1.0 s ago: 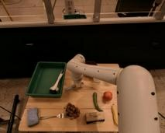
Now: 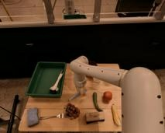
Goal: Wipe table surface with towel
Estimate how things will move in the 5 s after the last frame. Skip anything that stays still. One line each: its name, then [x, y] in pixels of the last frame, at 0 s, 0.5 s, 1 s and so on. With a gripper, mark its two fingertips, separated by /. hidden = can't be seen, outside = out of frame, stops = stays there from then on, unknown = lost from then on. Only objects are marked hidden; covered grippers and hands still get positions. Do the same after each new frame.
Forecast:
grey towel: [77, 95] [79, 90] [74, 89] [73, 91] stops
robot's right gripper: [80, 95]/[79, 94] [81, 90]/[80, 90] [77, 90]/[76, 89] [76, 91]/[75, 91] stops

